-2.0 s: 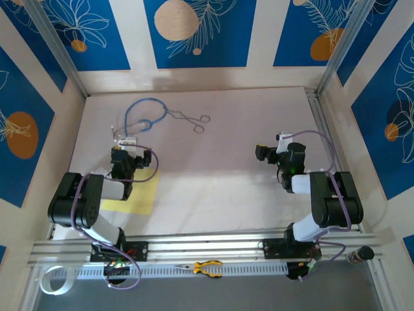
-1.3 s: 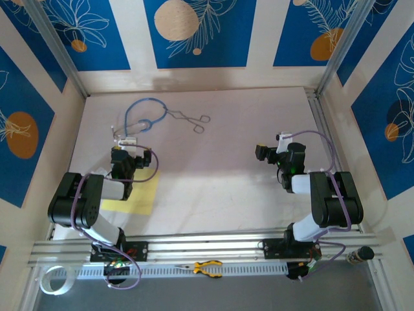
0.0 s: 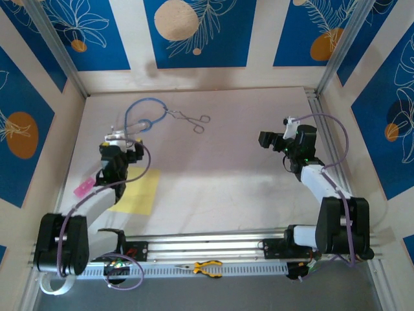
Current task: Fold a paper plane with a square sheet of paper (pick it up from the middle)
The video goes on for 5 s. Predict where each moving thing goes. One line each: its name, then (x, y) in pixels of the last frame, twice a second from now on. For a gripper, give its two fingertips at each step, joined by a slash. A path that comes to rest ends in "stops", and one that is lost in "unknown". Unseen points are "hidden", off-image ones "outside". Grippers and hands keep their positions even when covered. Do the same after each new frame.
yellow square paper sheet: (131, 189) (131, 189) (132, 189) (143, 186) (177, 179) (183, 179) (183, 179) (185, 180) (186, 181) stops
robot's left gripper: (111, 143)/(135, 141) (126, 163)/(146, 155) (135, 189)/(154, 179) (144, 186)/(161, 175) (181, 179)/(198, 168) (177, 162)/(198, 159) (171, 167)/(192, 171) (168, 173)/(190, 177) (171, 179)/(193, 180) (173, 180)/(196, 181) (178, 175)/(199, 175)
robot's right gripper: (263, 133)/(283, 134) (260, 141)/(272, 148) (226, 154)/(239, 157) (215, 160)/(230, 163) (222, 165)/(238, 170) (227, 159)/(243, 166) (212, 159)/(228, 165) (220, 160)/(237, 165) (232, 165)/(249, 172) (238, 167)/(255, 176) (234, 166)/(250, 175)

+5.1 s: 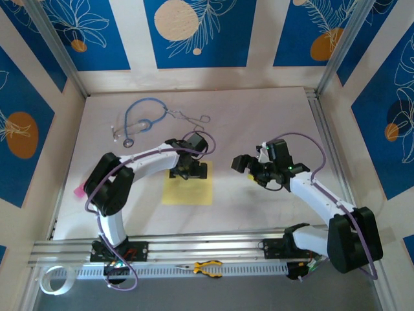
yellow square paper sheet: (188, 183) (188, 183) (188, 183) (187, 182) (188, 181) (190, 181) (191, 180) (205, 176) (219, 173) (217, 179) (213, 181)
robot's left gripper: (179, 175)/(200, 175) (178, 179)/(198, 180) (178, 180)/(198, 181) (177, 180)/(197, 181) (177, 181)/(197, 181) (181, 181)/(197, 181) (187, 177)/(195, 177) (199, 170)/(207, 169) (215, 173)/(221, 170) (210, 179)/(218, 176) (202, 180)/(213, 176)
robot's right gripper: (233, 167)/(248, 176) (230, 165)/(246, 174) (229, 166)/(246, 175) (229, 164)/(245, 173) (226, 166)/(243, 174) (226, 166)/(242, 175) (231, 162)/(248, 171) (243, 159)/(259, 171) (239, 155)/(250, 165) (231, 159)/(241, 168) (229, 160)/(239, 169)

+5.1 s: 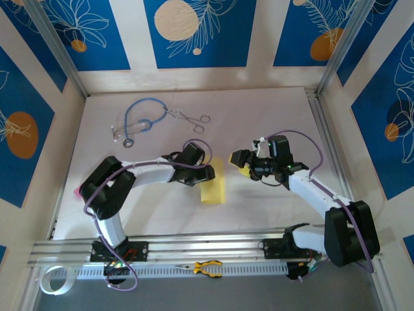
robot's right gripper: (229, 160)/(239, 169) (228, 168)/(232, 172) (222, 179)/(222, 179) (216, 183)/(217, 183) (218, 184)/(218, 185) (218, 184)/(218, 184) (221, 171)/(223, 172) (234, 172)/(236, 173) (233, 174)/(234, 175) (231, 175)/(233, 176) (230, 177)/(232, 178)

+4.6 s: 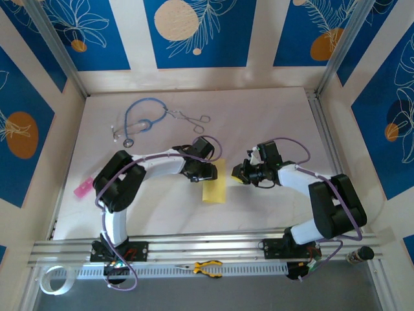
robot's left gripper: (202, 179)/(213, 178) (202, 179)/(214, 178) (202, 179)/(213, 178) (202, 179)/(213, 178) (202, 179)/(213, 178) (203, 176)/(216, 175) (217, 169)/(218, 168) (217, 172)/(217, 172) (213, 177)/(214, 177) (216, 178)/(217, 178) (214, 184)/(214, 184)
robot's right gripper: (231, 175)/(232, 177) (230, 177)/(232, 178) (223, 179)/(224, 179) (221, 181)/(221, 181) (221, 181)/(221, 181) (226, 178)/(226, 178) stops

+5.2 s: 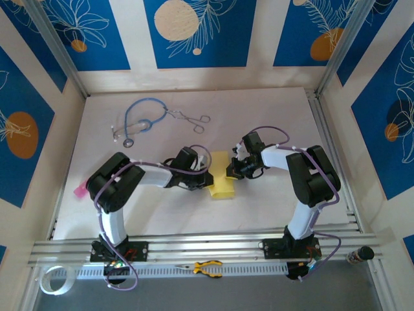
robot's left gripper: (214, 184)/(214, 184) (216, 184)/(216, 184) (214, 188)/(214, 188) (216, 189)/(216, 189) (215, 194)/(215, 194) (214, 202)/(215, 202) (217, 170)/(217, 170) (214, 170)/(215, 170) (214, 172)/(214, 172) (212, 167)/(212, 167) (211, 167)/(212, 167)

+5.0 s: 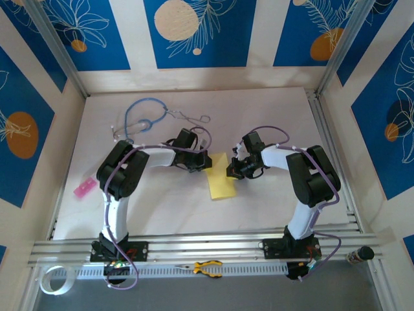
robot's left gripper: (211, 167)/(212, 167) (210, 162)/(211, 162) (210, 161)/(210, 161) (207, 157)/(208, 156) (205, 153)/(205, 153) (203, 150)/(203, 150) (208, 156)/(208, 156) (213, 157)/(213, 157) (212, 159)/(212, 159) (209, 161)/(210, 160) (214, 175)/(215, 174)

